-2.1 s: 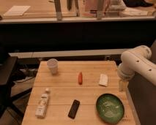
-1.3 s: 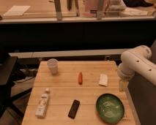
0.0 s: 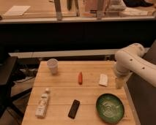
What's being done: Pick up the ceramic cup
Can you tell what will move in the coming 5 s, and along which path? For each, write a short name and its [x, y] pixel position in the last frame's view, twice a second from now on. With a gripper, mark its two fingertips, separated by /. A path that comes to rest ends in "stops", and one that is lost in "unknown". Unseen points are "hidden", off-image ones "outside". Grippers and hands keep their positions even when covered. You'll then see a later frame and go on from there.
robot's right gripper: [116, 87]/[111, 70] [111, 83]/[105, 67] [102, 79]/[96, 63] [96, 76]/[89, 60] [89, 73]/[81, 58] [84, 71]/[75, 56] [79, 69]/[69, 55] [75, 68]/[64, 55] [72, 67]/[61, 55] [70, 67]/[58, 55] [67, 68]/[55, 56]

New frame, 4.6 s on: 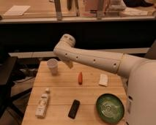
robot's right gripper: [69, 67]/[57, 56] [67, 68]/[55, 57] [65, 69]/[53, 58] [62, 70]/[50, 60] [61, 70]/[49, 61] [61, 71]/[48, 61] [60, 71]/[48, 63] [59, 72]/[47, 64] [59, 73]/[47, 64] [59, 73]/[47, 65] [59, 74]/[47, 66]

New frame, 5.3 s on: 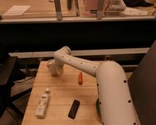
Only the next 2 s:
robot's right gripper: [59, 74]/[47, 66] [57, 74]/[49, 68] [56, 74]/[51, 71] [56, 71]/[55, 71] [57, 71]/[56, 70]

